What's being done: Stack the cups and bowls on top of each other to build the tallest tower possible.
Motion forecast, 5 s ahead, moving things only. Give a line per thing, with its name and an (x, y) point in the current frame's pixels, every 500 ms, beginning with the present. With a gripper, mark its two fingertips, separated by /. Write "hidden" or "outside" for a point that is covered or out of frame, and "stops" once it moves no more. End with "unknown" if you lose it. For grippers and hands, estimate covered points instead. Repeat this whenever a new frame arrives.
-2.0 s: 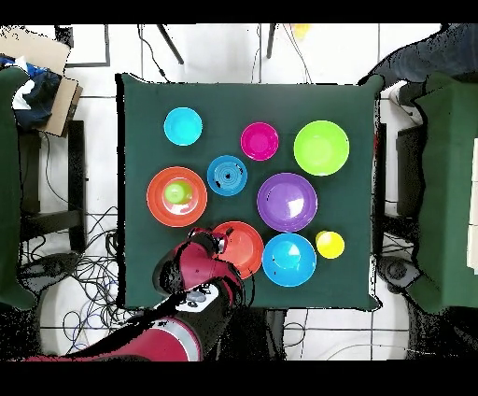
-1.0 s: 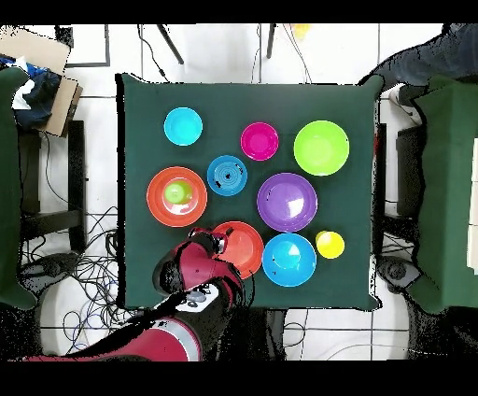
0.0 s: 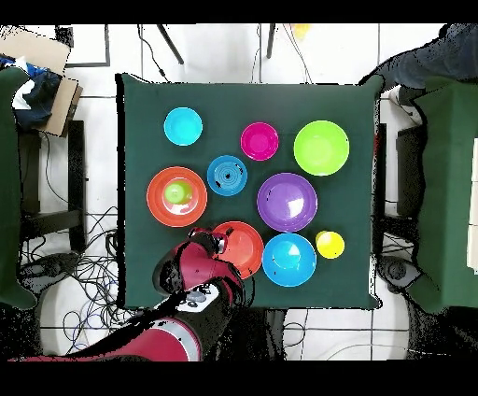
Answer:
red-orange bowl: (235, 250) (235, 251) (235, 252) (236, 254) (236, 255) (236, 255) (236, 254) (236, 254) (236, 254) (246, 247) (249, 244)
large blue bowl: (289, 260) (289, 260) (290, 261) (291, 262) (292, 262) (292, 262) (292, 262) (292, 262) (292, 262) (304, 259) (305, 258)
yellow cup: (330, 244) (330, 244) (330, 244) (330, 244) (330, 244) (330, 244) (330, 244) (330, 244) (330, 244) (341, 240) (358, 241)
gripper: (215, 222)/(227, 225) (216, 222)/(228, 225) (218, 221)/(231, 225) (220, 224)/(232, 227) (220, 226)/(233, 229) (220, 225)/(233, 229) (221, 225)/(233, 228) (221, 224)/(233, 228) (221, 224)/(233, 228) (226, 225)/(231, 226) (228, 223)/(232, 224)

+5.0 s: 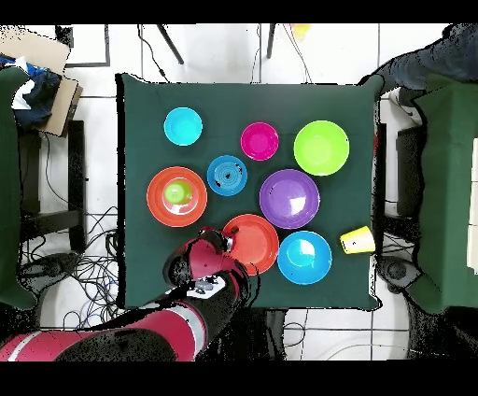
red-orange bowl: (249, 244) (249, 244) (249, 244) (249, 244) (249, 244) (249, 244) (243, 241) (240, 240) (236, 240) (223, 249) (222, 252)
yellow cup: (358, 241) (361, 250) (361, 250) (359, 245) stops
gripper: (228, 223)/(232, 224) (228, 223)/(232, 224) (228, 223)/(232, 224) (228, 223)/(232, 224) (229, 223)/(232, 224) (228, 223)/(230, 224) (222, 223)/(222, 223) (219, 222)/(219, 222) (215, 222)/(215, 222) (202, 231)/(202, 231) (200, 234)/(200, 234)

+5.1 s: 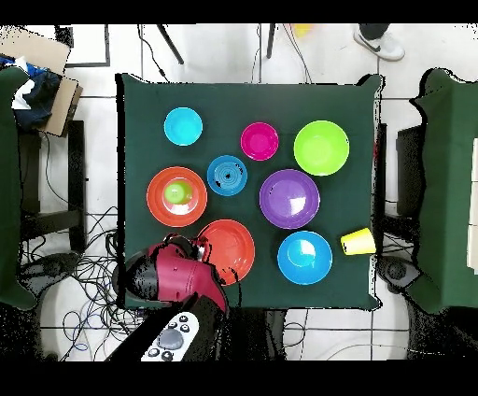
red-orange bowl: (222, 253) (211, 262) (202, 268) (199, 267) (195, 259) (190, 248) (184, 238) (180, 230) (178, 223) (175, 218) (171, 217)
gripper: (201, 234)/(201, 234) (191, 241)/(191, 241) (179, 255)/(179, 255) (177, 249)/(177, 249) (176, 239)/(176, 239) (171, 227)/(171, 227) (164, 216)/(164, 216) (160, 207)/(160, 207) (159, 198)/(159, 198) (156, 193)/(156, 193) (152, 192)/(152, 192)

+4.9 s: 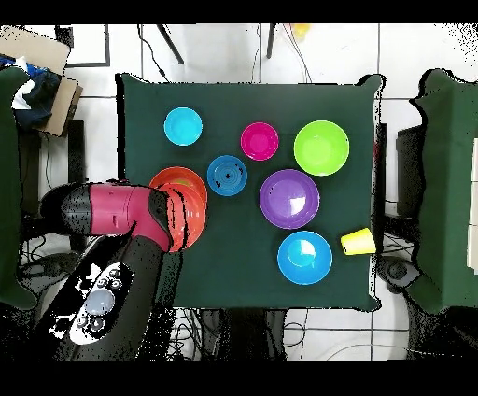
red-orange bowl: (171, 217) (170, 214) (178, 212) (184, 213) (184, 210) (186, 208) (187, 203) (184, 194) (181, 192) stops
gripper: (152, 192)/(152, 192) (151, 189)/(151, 189) (159, 186)/(159, 186) (167, 188)/(167, 188) (167, 184)/(167, 184) (169, 183)/(169, 183) (171, 178)/(171, 178) (167, 169)/(167, 169) (162, 167)/(162, 167) stops

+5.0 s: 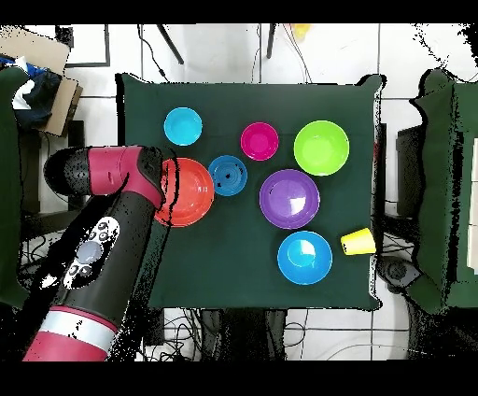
red-orange bowl: (180, 192) (180, 192) (183, 194) (183, 194) (184, 192) (182, 190) (173, 194) (161, 206) (159, 211) stops
gripper: (163, 166)/(163, 166) (164, 165)/(164, 165) (168, 168)/(168, 168) (165, 172)/(165, 172) (166, 168)/(166, 168) (166, 167)/(166, 167) (154, 170)/(154, 170) (143, 180)/(143, 180) (144, 183)/(144, 183) (145, 184)/(145, 184) (147, 185)/(147, 185)

